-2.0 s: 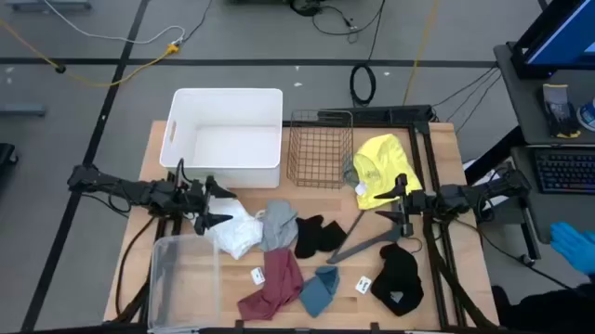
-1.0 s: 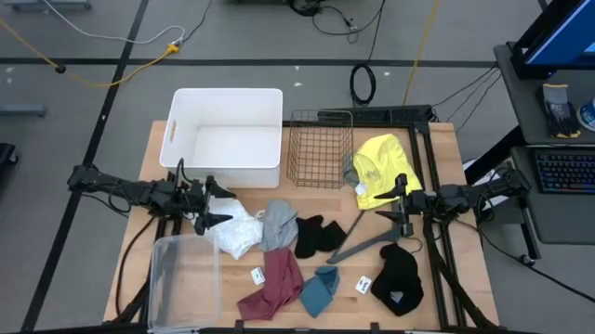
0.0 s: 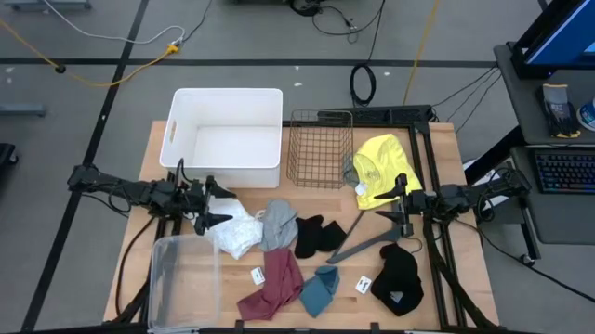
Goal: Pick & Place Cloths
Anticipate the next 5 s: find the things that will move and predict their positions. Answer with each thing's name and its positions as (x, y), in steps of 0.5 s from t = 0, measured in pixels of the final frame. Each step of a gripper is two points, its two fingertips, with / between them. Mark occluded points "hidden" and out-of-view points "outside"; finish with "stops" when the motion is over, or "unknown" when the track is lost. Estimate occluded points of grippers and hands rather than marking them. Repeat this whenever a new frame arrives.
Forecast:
robot's left gripper: (237, 197)/(234, 218) (237, 197)/(234, 218) (237, 195)/(234, 216) (230, 176)/(226, 191) (227, 173)/(221, 189) (226, 171)/(222, 189) (231, 177)/(227, 196) (237, 185)/(235, 211) (232, 185)/(233, 213) stops
robot's right gripper: (373, 215)/(372, 202) (376, 211)/(373, 200) (389, 192)/(385, 183) (397, 185)/(392, 176) (398, 191)/(393, 180) (373, 213)/(367, 199) (344, 227)/(340, 212) (328, 239)/(325, 225) (328, 246)/(324, 232) (337, 244)/(332, 227) (331, 248)/(325, 232)

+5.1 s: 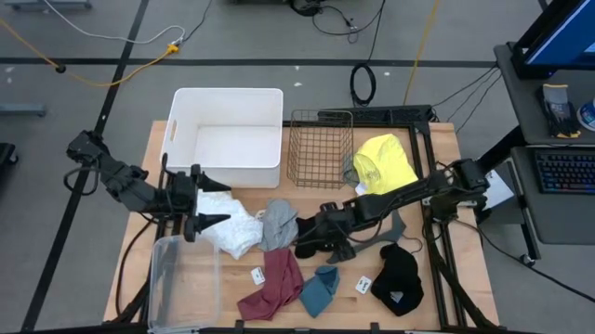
black socks: (318, 236) (312, 233) (311, 233) (318, 234) (310, 222) (310, 224) (312, 232) (300, 229) (288, 227) (283, 233) (277, 238)
robot's left gripper: (233, 189)/(232, 216) (233, 189)/(232, 216) (233, 191)/(231, 218) (233, 191)/(231, 217) (250, 200)/(248, 230) (279, 204)/(281, 235) (292, 203)/(296, 232) (296, 208)/(296, 237) (299, 209)/(300, 232) (299, 224)/(299, 224) (287, 230)/(287, 230)
robot's right gripper: (328, 248)/(323, 232) (320, 238)/(317, 223) (327, 233)/(326, 228) (332, 234)/(332, 234) (321, 225)/(321, 225) (323, 224)/(323, 224) (320, 228)/(320, 228) (303, 226)/(303, 226) (294, 224)/(294, 224) (294, 227)/(293, 226) (309, 256)/(304, 247)

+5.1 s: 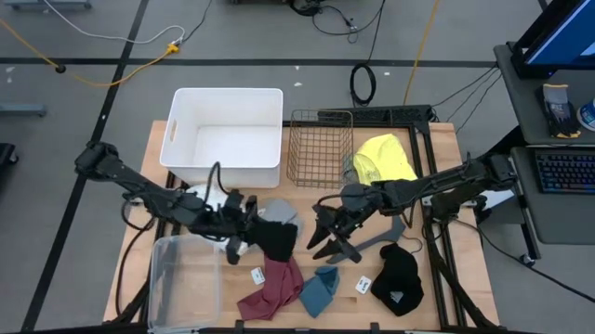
black socks: (275, 239) (240, 257) (209, 269) (198, 283) (198, 274) (184, 274) (184, 277) (190, 280) stops
robot's left gripper: (280, 232)/(280, 232) (242, 255)/(242, 255) (218, 269)/(218, 269) (199, 288)/(199, 288) (197, 281)/(197, 281) (180, 282)/(180, 282) (188, 283)/(188, 283) (191, 286)/(191, 286) (190, 282)/(190, 282) (189, 281)/(189, 281) (195, 277)/(196, 277)

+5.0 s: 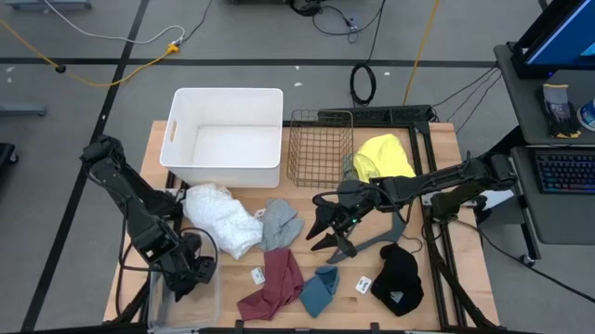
robot's left gripper: (195, 277)/(196, 277) (195, 276)/(198, 276) (188, 283)/(200, 286) (195, 300)/(202, 301) (219, 297)/(219, 297) (243, 261)/(243, 261) (247, 240)/(247, 241) stops
robot's right gripper: (311, 250)/(307, 240) (311, 250)/(307, 240) (311, 250)/(307, 240) (309, 243)/(305, 233) (320, 217)/(316, 207) (351, 205)/(349, 194) (368, 198)/(368, 188) (366, 206)/(366, 196) (363, 200)/(365, 191) (359, 194)/(361, 185) (355, 191)/(357, 183)

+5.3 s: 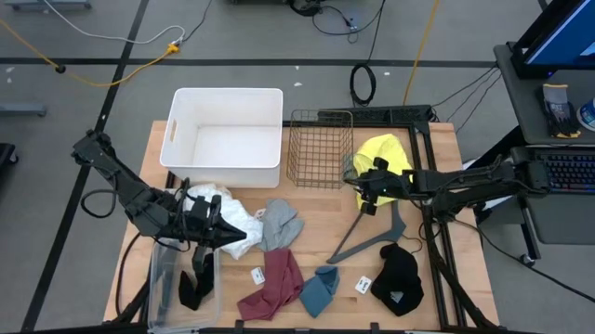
robot's right gripper: (354, 188)/(356, 180) (353, 188)/(356, 180) (351, 188)/(353, 180) (351, 184)/(354, 174) (350, 189)/(354, 175) (354, 188)/(357, 175) (357, 188)/(360, 178) (358, 184)/(360, 182) (356, 178)/(356, 178) (358, 170)/(359, 170) (361, 174)/(362, 173)

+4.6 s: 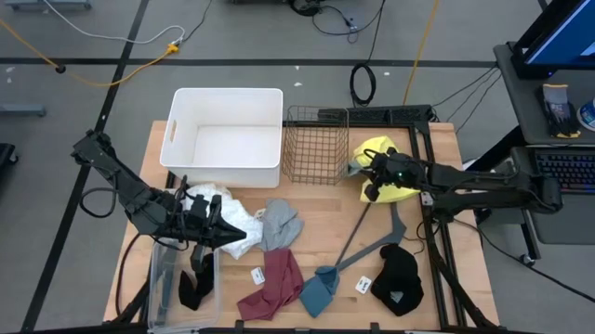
gray-green socks: (355, 167) (355, 170) (355, 172) (354, 173) (353, 179) (352, 184) stops
robot's right gripper: (360, 170)/(360, 170) (361, 173)/(361, 173) (359, 176)/(360, 174) (359, 176)/(361, 173) (359, 177)/(359, 176) (355, 190)/(357, 181) (353, 197)/(354, 185) (355, 194)/(355, 183) (352, 193)/(352, 182) (353, 191)/(353, 185) (350, 191)/(350, 190)

